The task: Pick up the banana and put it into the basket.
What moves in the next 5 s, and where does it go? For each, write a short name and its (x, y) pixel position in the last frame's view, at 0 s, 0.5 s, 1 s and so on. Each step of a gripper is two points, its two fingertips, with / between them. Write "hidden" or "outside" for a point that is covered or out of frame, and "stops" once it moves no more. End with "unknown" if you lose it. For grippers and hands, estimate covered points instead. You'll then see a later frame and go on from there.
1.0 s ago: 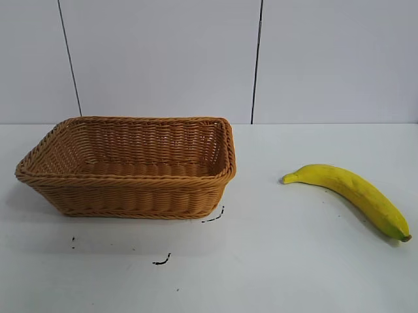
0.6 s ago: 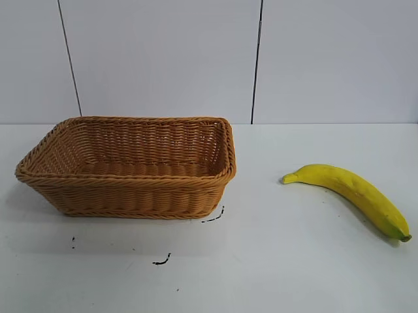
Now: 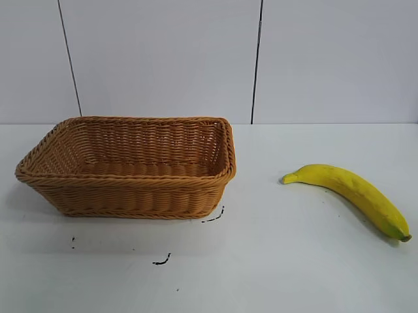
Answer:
yellow banana: (355, 193) (355, 193) (355, 193) (355, 193) (355, 193) (355, 193) (356, 193) (359, 190) (375, 142) (361, 86) (254, 56)
black robot gripper: outside outside outside (368, 157)/(417, 151) (343, 186)/(398, 179) (332, 195)/(384, 187) (331, 199)/(382, 191) (349, 197)/(379, 188) (369, 153)/(397, 144) (351, 95)/(381, 85) (247, 67)/(274, 54)

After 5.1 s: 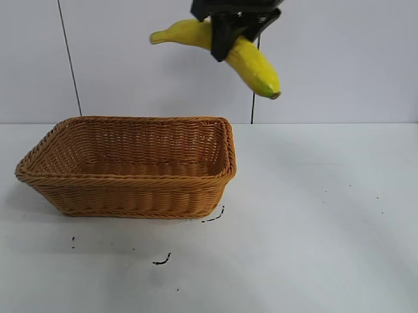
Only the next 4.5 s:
yellow banana: (226, 50) (128, 91) (128, 126) (131, 152) (132, 161) stops
black robot gripper: (219, 61)/(246, 48) (128, 103)/(141, 93) (119, 131)/(134, 122) (115, 144)/(131, 136) (126, 97)/(177, 76) (218, 86)/(272, 76) (311, 75)/(367, 77) (325, 74)/(383, 79) outside outside

